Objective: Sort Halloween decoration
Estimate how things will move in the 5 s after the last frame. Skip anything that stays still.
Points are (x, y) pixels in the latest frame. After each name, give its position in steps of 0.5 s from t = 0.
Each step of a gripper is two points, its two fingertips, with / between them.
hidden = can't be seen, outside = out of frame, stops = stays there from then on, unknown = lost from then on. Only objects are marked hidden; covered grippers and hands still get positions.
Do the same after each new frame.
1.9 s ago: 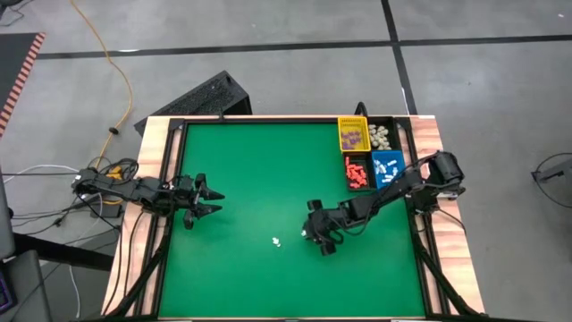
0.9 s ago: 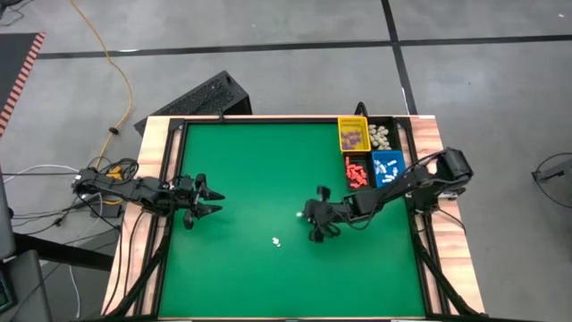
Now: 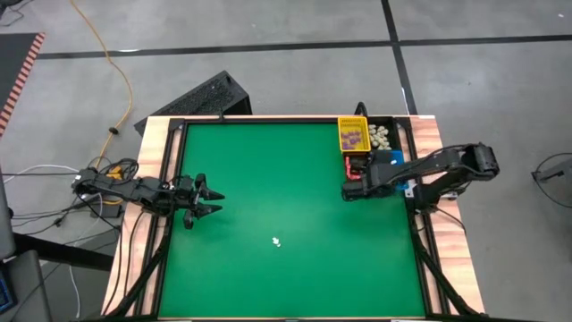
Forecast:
black basket of red decorations: (358, 172) (358, 172) (358, 172) (345, 173) (332, 174) (322, 176) (323, 177) (325, 178) (331, 177) (336, 176) (348, 173)
robot's right gripper: (377, 160)/(379, 161) (385, 160)/(388, 161) (381, 159)/(392, 161) (327, 172)/(337, 168) (292, 216)/(297, 206) (286, 188)/(288, 183) (281, 182)/(281, 182) (304, 171)/(304, 171) (320, 165)/(320, 165) (309, 176)/(309, 175) (336, 181)/(336, 181)

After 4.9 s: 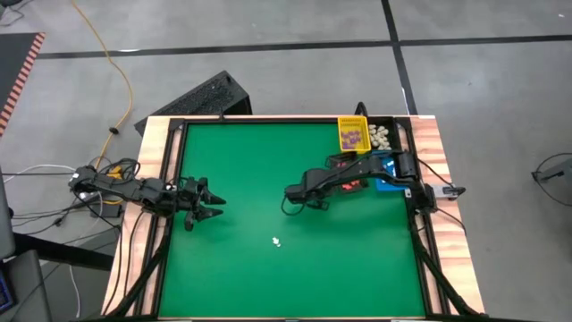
robot's right gripper: (334, 180)/(334, 180) (329, 181)/(329, 181) (335, 170)/(335, 170) (337, 169)/(337, 169) (281, 204)/(281, 203) (277, 249)/(281, 237) (270, 244)/(276, 232) (273, 245)/(280, 235) (275, 243)/(276, 241) (274, 230)/(275, 229) (302, 185)/(304, 184)

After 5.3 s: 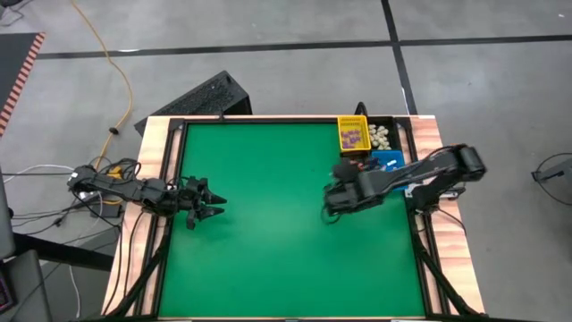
robot's left gripper: (226, 203)/(224, 211) (226, 202)/(224, 210) (226, 199)/(225, 207) (226, 200)/(224, 207) (212, 183)/(209, 194) (214, 200)/(208, 211) (217, 197)/(214, 208) (224, 201)/(221, 211) (224, 194)/(222, 203) stops
robot's right gripper: (344, 165)/(346, 164) (388, 159)/(391, 159) (386, 157)/(399, 157) (310, 181)/(316, 169) (323, 172)/(328, 158) (349, 172)/(351, 161) (364, 171)/(366, 160) (358, 176)/(361, 167) stops

